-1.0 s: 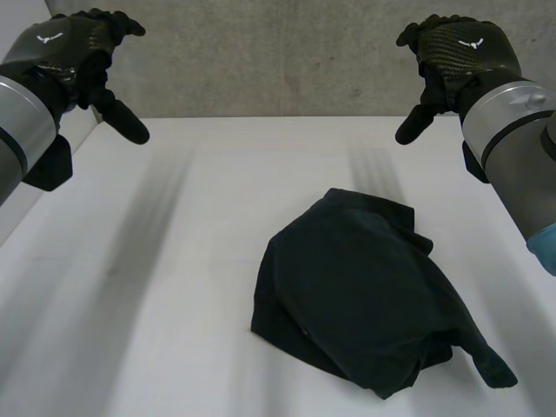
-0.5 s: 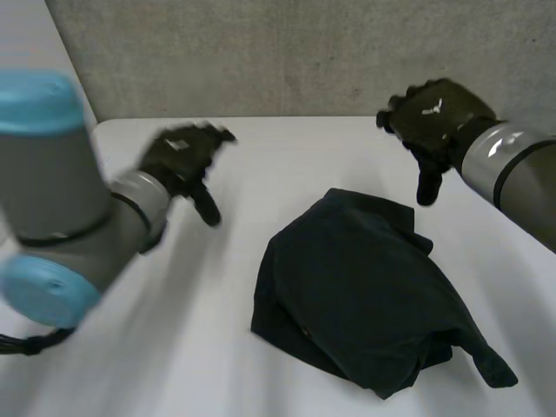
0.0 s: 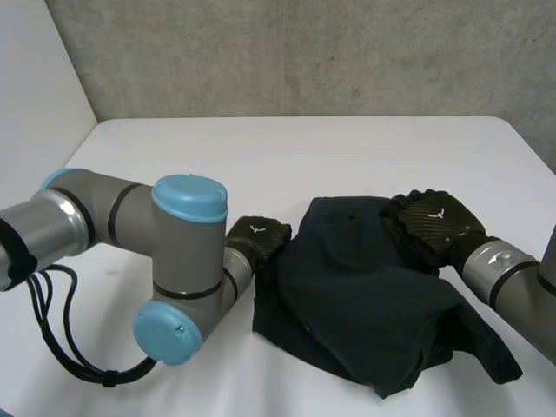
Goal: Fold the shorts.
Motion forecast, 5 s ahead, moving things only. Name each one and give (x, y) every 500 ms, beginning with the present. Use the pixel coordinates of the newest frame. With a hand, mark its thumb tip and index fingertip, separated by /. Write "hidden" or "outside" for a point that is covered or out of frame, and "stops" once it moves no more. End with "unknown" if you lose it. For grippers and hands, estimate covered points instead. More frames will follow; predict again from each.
dark shorts: (363, 298) (337, 279) (311, 259) (285, 240) (297, 244) (308, 247) (320, 251) (325, 245) (335, 216) (341, 231) (361, 216)
left robot hand: (271, 282)/(289, 234) (247, 266)/(267, 205) (222, 249)/(245, 176) (198, 233)/(222, 147) (196, 261)/(217, 177) (193, 289)/(211, 208) (191, 317)/(206, 238) (183, 319)/(200, 241) (211, 298)/(236, 231) (211, 314)/(223, 254) (202, 240)/(206, 210)
right robot hand: (411, 263)/(385, 220) (401, 266)/(373, 211) (392, 269)/(362, 202) (382, 272)/(350, 193) (361, 242)/(325, 176) (339, 213)/(300, 159) (317, 183)/(275, 142) (309, 183)/(285, 156) (337, 129)/(314, 102) (363, 160)/(342, 137) (399, 158)/(380, 138)

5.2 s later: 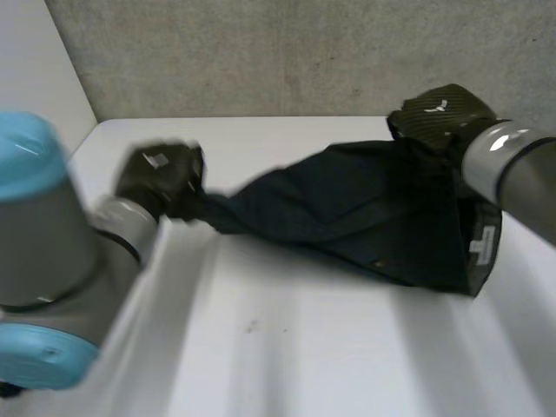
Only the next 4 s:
dark shorts: (369, 210) (321, 261) (321, 261) (309, 189) (293, 100) (274, 116) (256, 131) (274, 199) (301, 279)
left robot hand: (198, 210)/(200, 193) (198, 234)/(204, 213) (202, 246)/(209, 228) outside outside outside (146, 116)/(150, 100) (148, 221)/(158, 198) (151, 352)/(167, 321)
right robot hand: (413, 157)/(395, 139) (417, 274)/(387, 226) (395, 308)/(367, 250) outside outside outside (367, 136)/(356, 113) (389, 232)/(375, 207) (417, 352)/(399, 325)

